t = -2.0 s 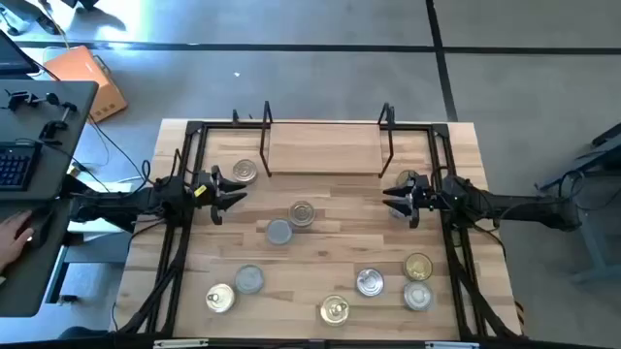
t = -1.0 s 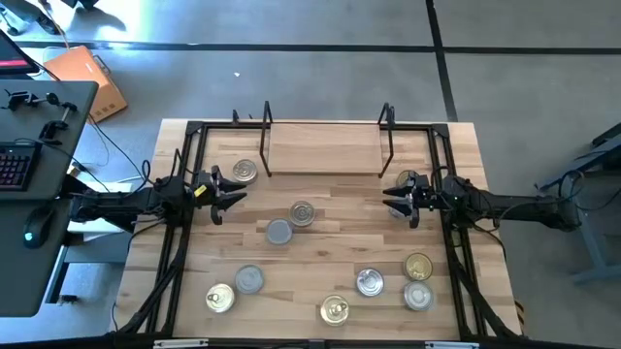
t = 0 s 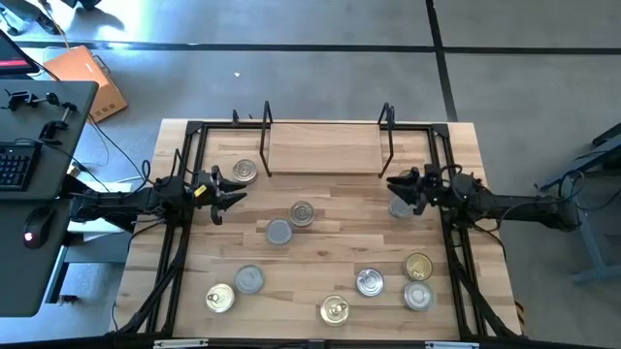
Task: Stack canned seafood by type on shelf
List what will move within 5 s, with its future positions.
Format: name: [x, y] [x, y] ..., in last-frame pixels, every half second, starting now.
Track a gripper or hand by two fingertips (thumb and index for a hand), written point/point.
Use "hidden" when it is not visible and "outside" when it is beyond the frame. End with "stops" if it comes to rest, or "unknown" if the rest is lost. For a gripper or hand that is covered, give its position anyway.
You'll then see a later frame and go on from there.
silver pull-tab can: [302, 214] [302, 214] [302, 214] [302, 214] [302, 214] [303, 215] [309, 219] [317, 222] [321, 224] [325, 227] [325, 228]
robot's left gripper: [246, 186]/[247, 193] [246, 186]/[247, 193] [246, 186]/[247, 193] [246, 186]/[247, 193] [246, 186]/[247, 193] [246, 186]/[247, 193] [247, 187]/[247, 194] [247, 188]/[248, 195] [249, 190]/[249, 197] [253, 204]/[253, 210] [267, 209]/[267, 213]
robot's right gripper: [387, 185]/[386, 180] [379, 198]/[377, 189] [346, 202]/[347, 189] [328, 212]/[330, 188] [308, 221]/[307, 199] [310, 217]/[309, 195] [317, 224]/[316, 204] [327, 223]/[329, 202] [330, 229]/[332, 207] [340, 240]/[343, 220] [329, 240]/[331, 220]

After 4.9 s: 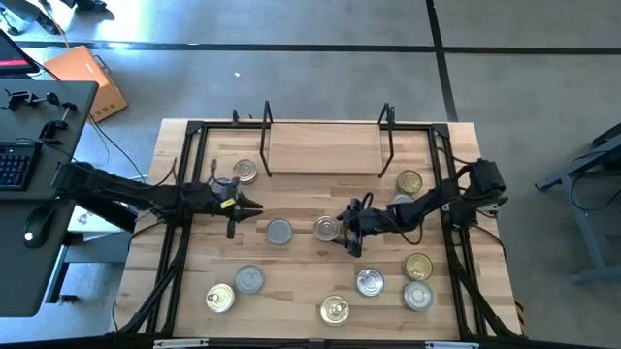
silver pull-tab can: [326, 229] [320, 227] [313, 230] [313, 229] [309, 219] [312, 214] [313, 210] [312, 211] [304, 202] [293, 162] [288, 139]
robot's left gripper: [263, 208]/[263, 212] [286, 216]/[286, 216] [304, 223]/[304, 223] [308, 218]/[308, 218] [300, 210]/[300, 210] [295, 212]/[295, 212] [306, 220]/[306, 220] [304, 219]/[304, 219] [278, 206]/[278, 206] [273, 217]/[273, 217] [267, 210]/[267, 210]
robot's right gripper: [331, 240]/[333, 220] [324, 239]/[325, 218] [318, 241]/[319, 220] [315, 236]/[319, 216] [316, 229]/[321, 213] [318, 228]/[323, 211] [309, 223]/[314, 201] [308, 223]/[314, 204] [298, 206]/[306, 187] [287, 156]/[297, 139] [285, 150]/[294, 135]

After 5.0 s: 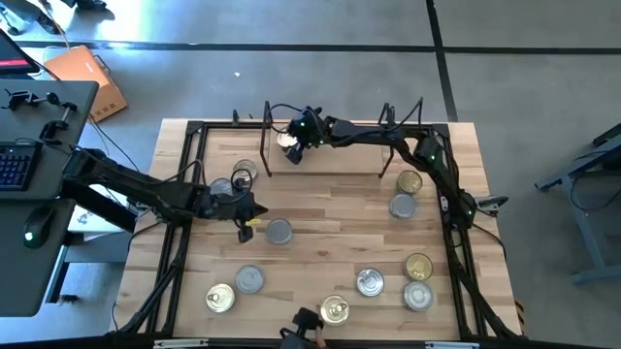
silver pull-tab can: [288, 139] [292, 141] [299, 142] [301, 149] [301, 150] [299, 151] [299, 153] [299, 154] [300, 155] stops
human hand on the right: [307, 342]/[318, 328] [312, 341]/[324, 326] [319, 340]/[331, 325] [317, 342]/[328, 327] [316, 343]/[327, 328] [316, 344]/[327, 331] [315, 346]/[325, 333] [314, 347]/[323, 337] [314, 347]/[325, 337] outside outside
robot's left gripper: [267, 210]/[267, 210] [267, 210]/[267, 210] [267, 210]/[267, 210] [282, 189]/[282, 189] [285, 176]/[285, 176] [280, 167]/[280, 167] [284, 166]/[284, 166] [289, 165]/[289, 165] [288, 166]/[288, 166] [289, 171]/[289, 171] [289, 171]/[289, 171]
robot's right gripper: [285, 150]/[294, 135] [290, 154]/[299, 138] [297, 156]/[306, 139] [304, 164]/[309, 145] [301, 167]/[304, 147] [303, 163]/[307, 144] [300, 164]/[304, 145] [298, 164]/[301, 143] [300, 162]/[303, 141] [296, 162]/[299, 141] [304, 171]/[306, 152]

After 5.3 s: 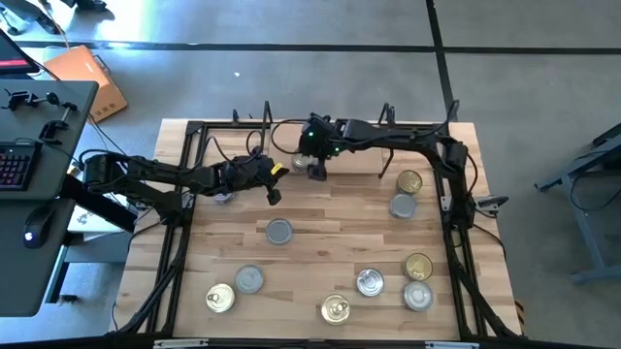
robot's left gripper: [289, 171]/[289, 171] [289, 180]/[289, 180] [289, 180]/[289, 180] [289, 180]/[289, 180] [288, 179]/[288, 179] [288, 179]/[288, 179] [288, 179]/[288, 179] [287, 175]/[287, 175] [286, 179]/[286, 179] stops
robot's right gripper: [307, 168]/[310, 149] [314, 184]/[314, 163] [305, 177]/[303, 158] [307, 184]/[304, 164] [309, 180]/[305, 162] [304, 177]/[300, 161] [303, 172]/[301, 163] [308, 169]/[308, 159] [309, 174]/[312, 163] [309, 153]/[314, 149] [306, 153]/[310, 151]

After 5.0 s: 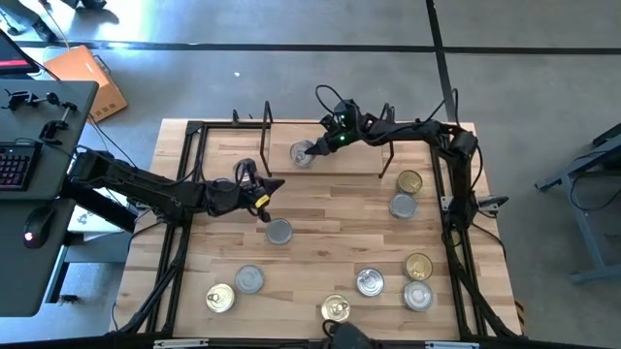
silver pull-tab can: [303, 153] [304, 151] [306, 149] [310, 145] [310, 146] [310, 147] [311, 147] [306, 147] [299, 145] [296, 145] [291, 140]
robot's right gripper: [306, 153]/[310, 151] [307, 152]/[311, 150] [309, 151]/[313, 149] [310, 149]/[317, 146] [312, 147]/[319, 145] [317, 147]/[325, 139] [323, 152]/[328, 140] [318, 156]/[322, 147] [305, 149]/[310, 141] [299, 148]/[304, 140] [292, 140]/[296, 134]

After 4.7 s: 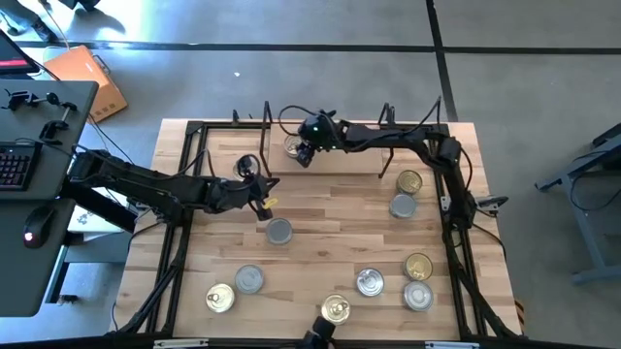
silver pull-tab can: [295, 145] [288, 137] stops
plain gray can: [278, 232] [278, 232] [278, 232] [278, 232] [278, 232] [278, 232] [284, 233] [296, 240] [299, 240] stops
robot's left gripper: [279, 179]/[279, 179] [278, 180]/[278, 180] [277, 180]/[277, 180] [277, 183]/[277, 183] [272, 199]/[272, 199] [272, 213]/[272, 213] [277, 224]/[277, 224] [300, 233]/[300, 233] [303, 232]/[303, 232] [300, 228]/[300, 228] [301, 227]/[301, 227]
robot's right gripper: [297, 146]/[302, 139] [289, 138]/[293, 132] [293, 136]/[297, 130] [289, 129]/[293, 123] [292, 159]/[295, 151] [293, 234]/[292, 225] [292, 235]/[293, 226] [307, 252]/[308, 244] [307, 252]/[307, 243] [307, 255]/[306, 242] [309, 256]/[305, 242]

